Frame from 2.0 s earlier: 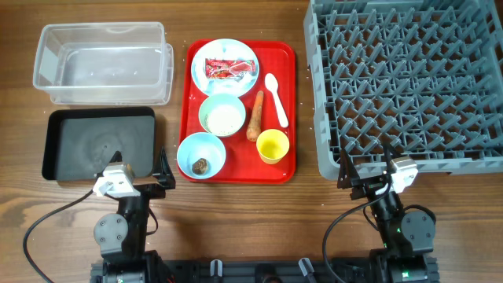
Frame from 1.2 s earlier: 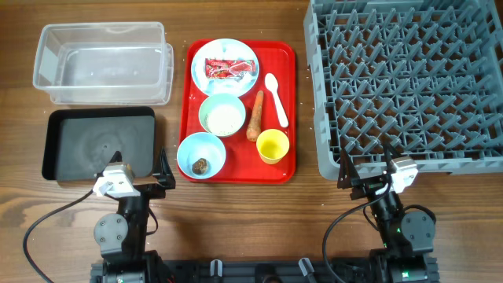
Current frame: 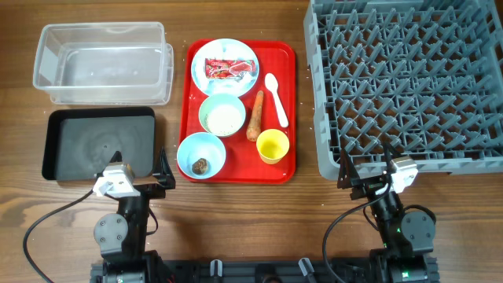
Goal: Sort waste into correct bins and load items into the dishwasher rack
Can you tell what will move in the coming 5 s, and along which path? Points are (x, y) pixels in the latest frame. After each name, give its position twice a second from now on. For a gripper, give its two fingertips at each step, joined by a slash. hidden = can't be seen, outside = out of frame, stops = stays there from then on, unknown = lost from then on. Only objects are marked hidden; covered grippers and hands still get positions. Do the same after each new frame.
yellow cup: (273, 146) (273, 146) (273, 146) (273, 146) (273, 146) (273, 146) (273, 146) (273, 146) (267, 136) (272, 127) (260, 110)
robot's left gripper: (120, 152)/(160, 148) (120, 152)/(160, 148) (120, 152)/(160, 148) (117, 149)/(158, 144) (109, 134)/(151, 124) (138, 115)/(178, 108) (191, 115)/(227, 114) (234, 128)/(266, 130) (251, 133)/(251, 133) (256, 122)/(256, 122) (228, 93)/(228, 93)
robot's right gripper: (343, 150)/(383, 142) (343, 150)/(383, 142) (343, 150)/(383, 142) (344, 142)/(385, 133) (329, 116)/(368, 101) (325, 104)/(361, 94) (323, 100)/(358, 99) (326, 103)/(362, 103) (327, 103)/(362, 103) (326, 104)/(362, 104) (297, 88)/(315, 68)

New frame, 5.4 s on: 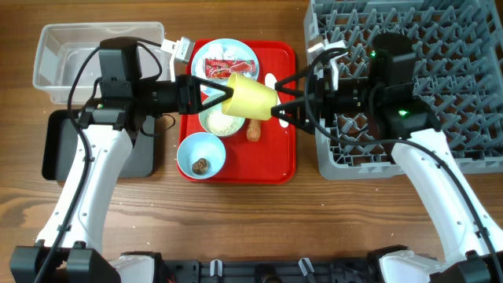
yellow cup: (250, 97) (273, 84) (299, 69) (326, 65) (353, 104) (374, 136) (369, 136) stops
robot's left gripper: (232, 92)/(232, 92) (244, 94)/(244, 94) (239, 95)/(246, 96) (209, 105)/(228, 99) (196, 111)/(217, 104) (195, 111)/(216, 104) (192, 113)/(219, 103) (194, 116)/(224, 111) (208, 122)/(238, 123) (214, 105)/(244, 114) (232, 116)/(248, 124)
robot's right gripper: (273, 112)/(276, 88) (259, 115)/(261, 96) (269, 96)/(276, 83) (336, 62)/(365, 64) (361, 116)/(391, 121) (363, 133)/(391, 140) (359, 127)/(395, 136) (314, 85)/(348, 87) (297, 75)/(330, 78) (289, 79)/(321, 81) (300, 78)/(332, 82)

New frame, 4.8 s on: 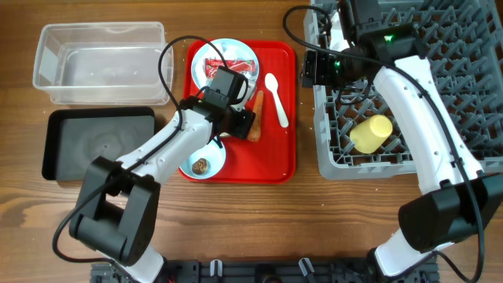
green bowl: (222, 115) (222, 112) (221, 112) (184, 118) (147, 124) (116, 128) (113, 126) (108, 127) (125, 118) (176, 98) (207, 99)
robot's left gripper: (229, 114)/(250, 124) (237, 120)/(243, 123) (239, 114)/(239, 114) (193, 115)/(193, 115) (130, 116)/(130, 116) (109, 113)/(109, 113) (102, 108)/(102, 108) (94, 113)/(94, 113) (97, 114)/(97, 114) (181, 85)/(181, 85) (242, 106)/(242, 106)
robot's right gripper: (300, 78)/(332, 81) (300, 79)/(332, 82) (301, 79)/(333, 83) (301, 79)/(334, 83) (302, 81)/(334, 84) (303, 84)/(335, 88) stops

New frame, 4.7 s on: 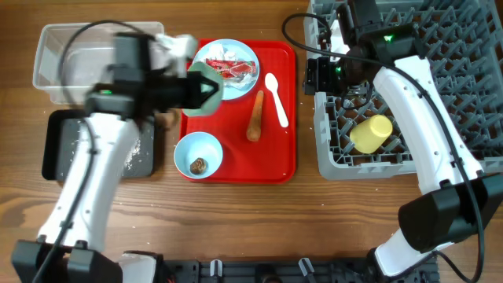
green bowl: (202, 89) (210, 105) (215, 115) (215, 115) (215, 116) (215, 123) (217, 127) stops
blue bowl: (198, 156) (199, 158) (200, 159) (200, 159) (198, 159) (195, 167) (169, 148) (114, 132) (98, 121) (106, 111) (128, 115)
brown food scrap: (198, 166) (199, 168) (199, 169) (199, 169) (197, 170) (195, 178) hidden (103, 139) (101, 139) (90, 151) (82, 160)
robot's left gripper: (218, 86)/(218, 86) (239, 116)/(239, 116) (227, 118)/(243, 122) (211, 137)/(230, 139) (217, 162)/(222, 162) (218, 169)/(218, 169) (202, 134)/(202, 134) (118, 112)/(118, 112) (88, 112)/(88, 112) (84, 109)/(84, 109) (134, 98)/(134, 98)

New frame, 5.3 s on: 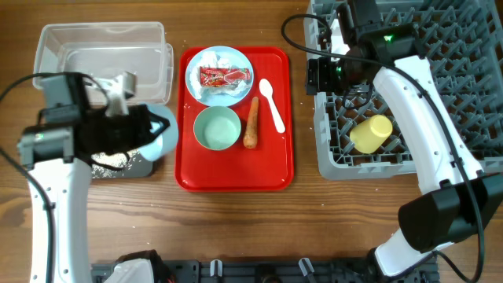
blue bowl: (153, 132) (175, 156) hidden hidden (203, 164) stops
crumpled white napkin: (218, 69) (218, 69) (218, 69) (218, 69) (218, 69) (218, 69) (218, 69) (218, 69) (218, 69) (222, 73) (227, 79)
robot's left gripper: (168, 124)/(168, 124) (197, 151)/(198, 151) (221, 164)/(221, 164) (215, 177)/(222, 179) (213, 158)/(225, 160) (207, 134)/(214, 135) (207, 128)/(217, 128) (229, 103)/(248, 106) (238, 78)/(262, 85) (205, 65)/(239, 69) (216, 74)/(230, 75)

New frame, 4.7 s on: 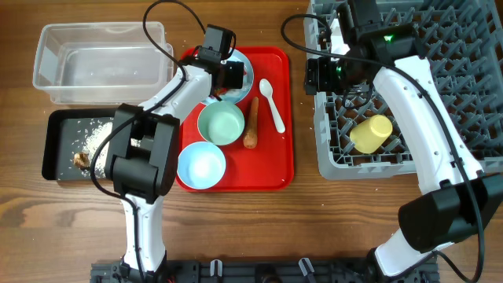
red wrapper: (225, 79) (225, 82) (177, 63) (130, 43) (134, 62) stops
crumpled white napkin: (225, 76) (228, 80) hidden hidden hidden (85, 68) (85, 68) (85, 68) hidden hidden hidden
small white tissue: hidden hidden hidden (197, 78) (197, 78) (197, 78) (197, 78) hidden hidden hidden (112, 73)
robot's left gripper: (205, 71)/(236, 75) (223, 74)/(224, 74) (215, 45)/(215, 45) (113, 20)/(113, 20) (91, 50)/(127, 36) (159, 44)/(196, 44) (183, 71)/(214, 71) (198, 82)/(219, 83) (208, 85)/(208, 85) (151, 12)/(151, 12) (102, 50)/(133, 39)

